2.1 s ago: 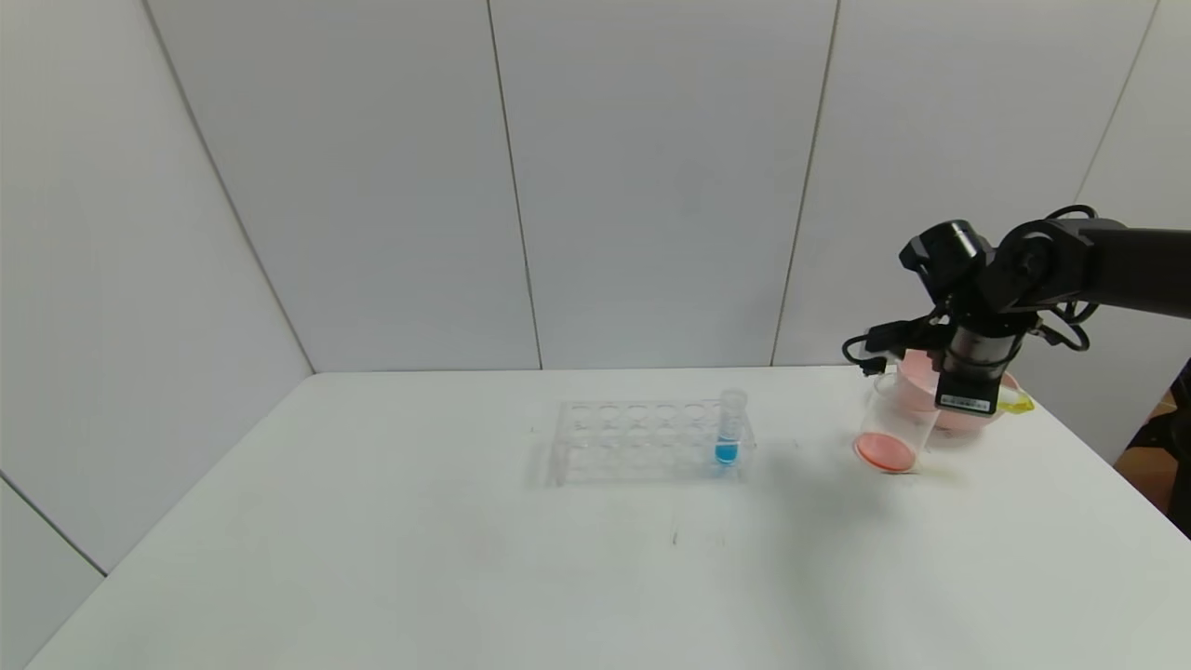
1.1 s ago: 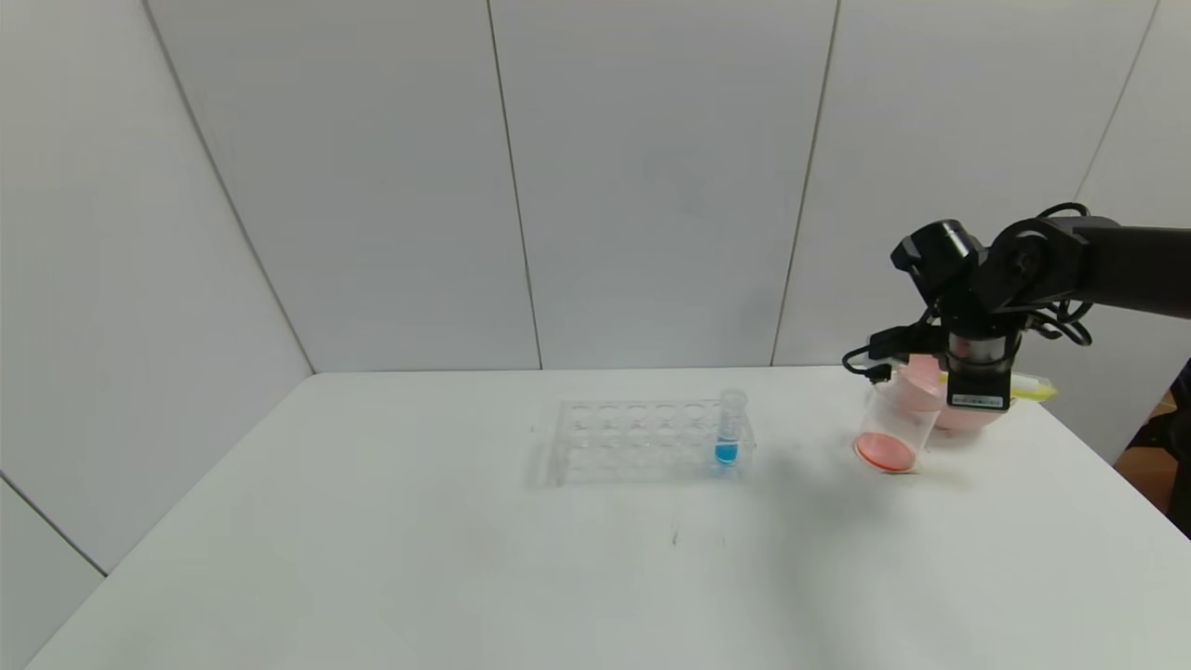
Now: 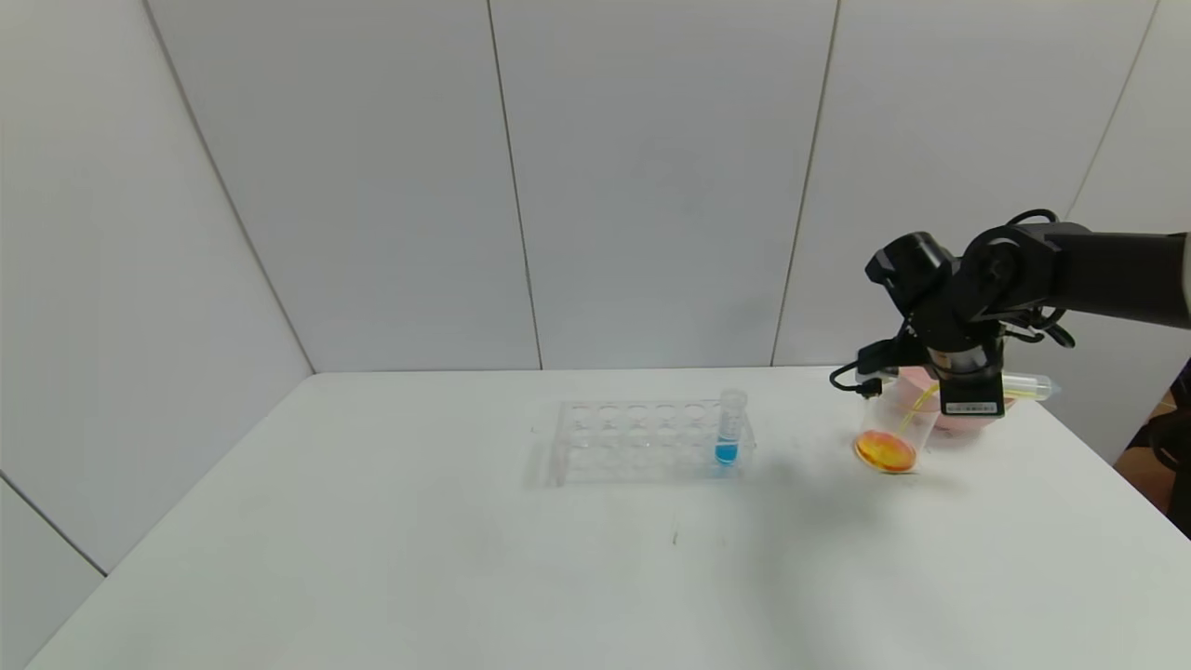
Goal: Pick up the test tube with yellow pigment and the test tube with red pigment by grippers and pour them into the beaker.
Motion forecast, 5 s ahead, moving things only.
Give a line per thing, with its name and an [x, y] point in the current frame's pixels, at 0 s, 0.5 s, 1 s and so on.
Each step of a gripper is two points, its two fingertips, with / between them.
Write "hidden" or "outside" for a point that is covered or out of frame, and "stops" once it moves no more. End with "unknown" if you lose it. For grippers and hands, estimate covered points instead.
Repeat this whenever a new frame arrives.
test tube with yellow pigment: [996, 387] [1001, 384] [1003, 380] [982, 380] [997, 374] [1006, 325] [994, 335] [980, 349] [966, 363] [957, 370] [955, 374]
robot's right gripper: [979, 396]/[978, 375] [984, 392]/[981, 370] [985, 390]/[982, 368] [974, 389]/[974, 367] [972, 376]/[983, 359] [981, 318]/[1000, 311] [1020, 274]/[1045, 274] [1006, 281]/[1031, 284] [969, 334]/[991, 339] [961, 345]/[982, 349] [947, 343]/[987, 352]

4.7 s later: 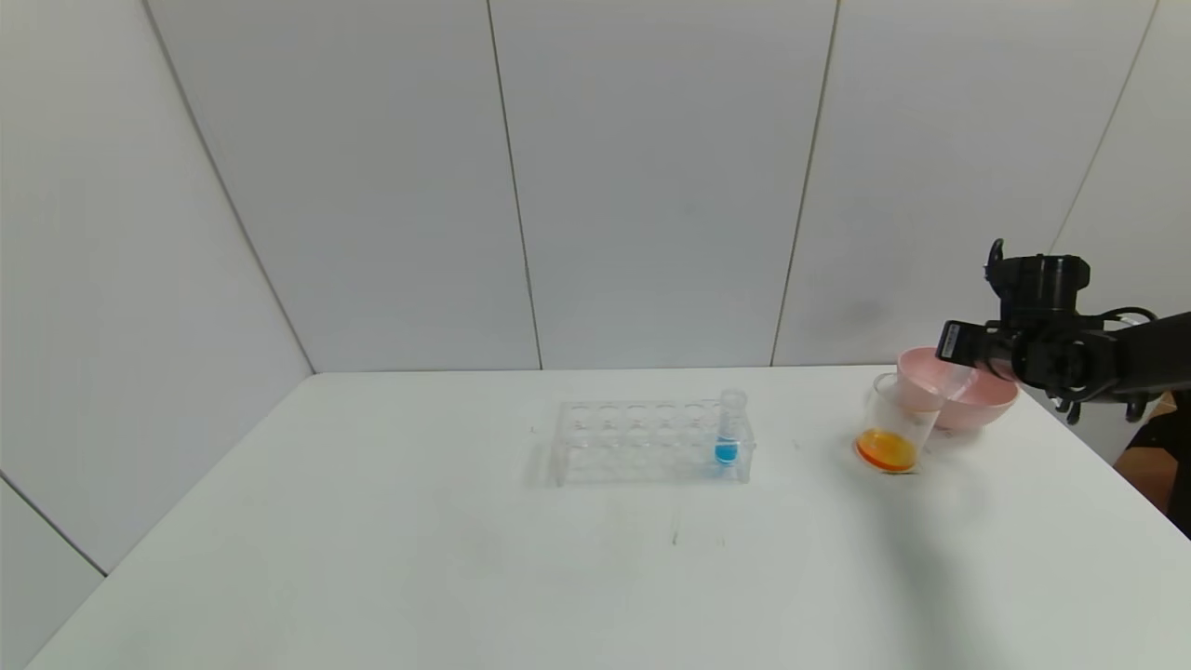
robot's right gripper: [958, 345]/[979, 349] [943, 341]/[993, 352] [938, 327]/[1005, 342] [938, 321]/[1014, 337] [882, 308]/[963, 319] [893, 324]/[983, 327] [1066, 313]/[1187, 313] outside outside stops

